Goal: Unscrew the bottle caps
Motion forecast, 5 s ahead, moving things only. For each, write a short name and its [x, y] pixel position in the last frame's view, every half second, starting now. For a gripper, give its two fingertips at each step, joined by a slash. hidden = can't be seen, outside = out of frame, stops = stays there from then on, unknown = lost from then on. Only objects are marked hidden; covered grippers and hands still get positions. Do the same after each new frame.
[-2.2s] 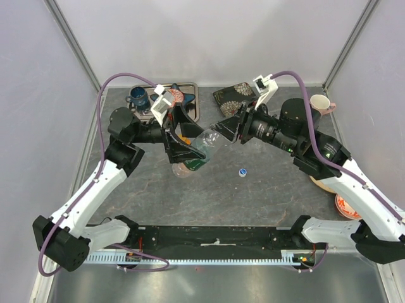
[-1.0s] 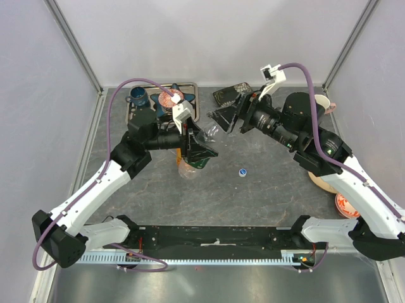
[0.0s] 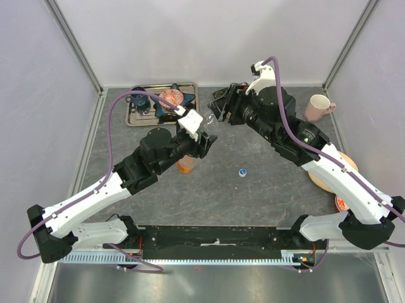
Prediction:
clear bottle with green label: [199, 136] [201, 142] [202, 148] [203, 155] [196, 165] [201, 159] [205, 155] [204, 141] [199, 134] stops
white and green bottle cap: [213, 107] [216, 112] [219, 118] [221, 125] [218, 145] [223, 135] [226, 125] [219, 112] [213, 106] [209, 103] [209, 103]
robot's left gripper: [204, 125]/[217, 136] [204, 126]/[216, 137] [212, 131]/[221, 144] [222, 154]/[215, 167] [216, 167]/[204, 180] [222, 158]/[213, 170] [223, 151]/[219, 163] [218, 132]/[223, 145] [207, 122]/[218, 134] [202, 119]/[214, 130] [201, 120]/[214, 130]
robot's right gripper: [211, 103]/[225, 103] [213, 103]/[220, 103] [215, 109]/[221, 106] [214, 131]/[216, 122] [210, 154]/[209, 142] [206, 157]/[208, 135] [206, 137]/[215, 116] [216, 101]/[235, 93] [213, 95]/[234, 92] [207, 97]/[226, 95] [207, 96]/[221, 95]

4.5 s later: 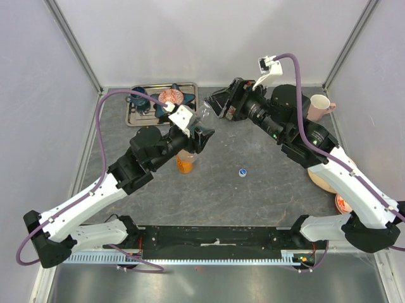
clear bottle with green label: [197, 133] [197, 133] [198, 134] [200, 137] [201, 150] [199, 159] [196, 160] [185, 156] [178, 156] stops
white and green bottle cap: [209, 103] [209, 102] [210, 104] [214, 108] [218, 123] [219, 133] [232, 124] hidden hidden hidden hidden
robot's left gripper: [202, 119]/[214, 130] [201, 120]/[214, 130] [201, 120]/[214, 131] [204, 123]/[216, 135] [220, 142]/[217, 158] [217, 163]/[205, 177] [217, 159]/[209, 171] [193, 145]/[198, 158] [184, 144]/[192, 155] stops
robot's right gripper: [207, 97]/[225, 95] [206, 97]/[221, 95] [208, 98]/[215, 98] [212, 103]/[214, 102] [217, 121]/[219, 116] [215, 147]/[214, 140] [233, 116]/[235, 110] [230, 159]/[235, 158] [225, 175]/[230, 174] [226, 178]/[231, 177] [222, 179]/[233, 177]

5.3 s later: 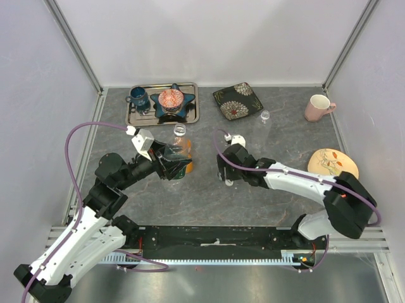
clear bottle with green label: [177, 158] [185, 160] [192, 162] [200, 163] [221, 149] [263, 131] hidden hidden hidden [285, 128] [285, 128]
robot's left gripper: [183, 147]/[191, 157] [198, 146]/[204, 156] [214, 150]/[218, 161] [217, 153]/[220, 165] [207, 142]/[217, 159] [164, 134]/[183, 147] [167, 140]/[186, 151] [172, 142]/[191, 153] [175, 144]/[193, 155] stops
robot's right gripper: [220, 174]/[235, 171] [223, 118]/[241, 116] [214, 130]/[230, 124] [214, 132]/[218, 130] [223, 128]/[230, 126] [280, 103]/[289, 105] [304, 100]/[313, 104] [299, 108]/[305, 111] [295, 109]/[302, 112] [290, 111]/[301, 115] [288, 112]/[301, 117]

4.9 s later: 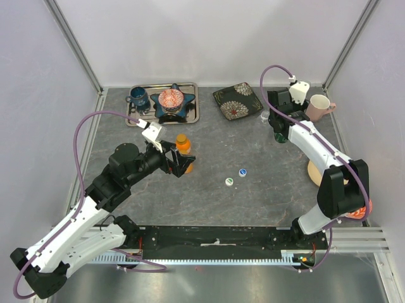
orange juice bottle: [185, 163] [185, 163] [185, 163] [185, 163] [185, 163] [185, 163] [185, 163] [189, 158] [202, 148] [210, 154] [205, 154]
robot's left gripper: [177, 145]/[194, 156] [178, 145]/[195, 156] [178, 145]/[195, 156] [177, 145]/[195, 156] [137, 141]/[161, 141] [129, 148]/[153, 147] [130, 152]/[154, 152] [132, 151]/[156, 152] [167, 127]/[186, 128] [205, 140]/[206, 157] [213, 153]/[212, 170]
robot's right gripper: [288, 112]/[301, 117] [287, 110]/[301, 116] [286, 108]/[301, 114] [290, 92]/[307, 100] [210, 116]/[227, 112] [176, 154]/[194, 145] [177, 156]/[192, 149] [186, 155]/[195, 151] [216, 134]/[226, 132] [211, 141]/[219, 138] [202, 141]/[208, 137]

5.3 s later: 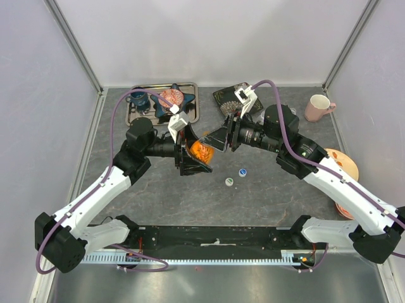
orange juice bottle: [201, 150] [201, 146] [200, 137] [198, 136] [197, 137] [199, 142] [202, 155] [203, 153] [201, 143] [196, 138] [196, 138]
robot's left gripper: [212, 153]/[212, 169] [211, 150]/[213, 163] [203, 137]/[215, 148] [198, 134]/[212, 145] [198, 135]/[212, 145] [198, 140]/[211, 151] [214, 160]/[212, 174] [215, 157]/[212, 170] [208, 145]/[214, 159] [202, 137]/[210, 151] [201, 138]/[210, 152]
robot's right gripper: [201, 139]/[207, 135] [202, 137]/[212, 131] [205, 120]/[219, 118] [197, 123]/[210, 122] [198, 119]/[207, 118] [197, 125]/[205, 123] [198, 138]/[201, 132] [203, 133]/[214, 122] [203, 120]/[217, 115] [196, 123]/[208, 119] [197, 126]/[204, 123]

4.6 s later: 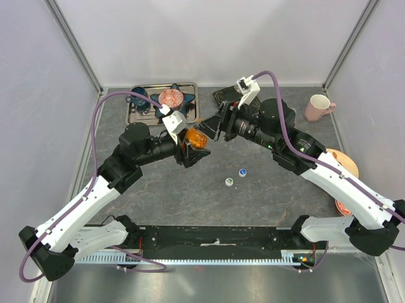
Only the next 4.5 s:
orange juice bottle: [196, 138] [196, 138] [203, 150] [207, 163] [206, 157] [203, 138] [199, 134] stops
robot's left gripper: [202, 137]/[210, 151] [201, 139]/[210, 152] [220, 154]/[219, 169] [219, 177]/[206, 190] [222, 163]/[216, 178] [210, 139]/[217, 154] [201, 133]/[212, 146] stops
robot's right gripper: [196, 124]/[208, 120] [197, 126]/[205, 124] [207, 138]/[213, 132] [207, 166]/[204, 152] [208, 153]/[215, 129] [223, 110]/[242, 103] [204, 116]/[222, 113] [200, 116]/[215, 114] [199, 119]/[211, 117] [199, 121]/[207, 119]

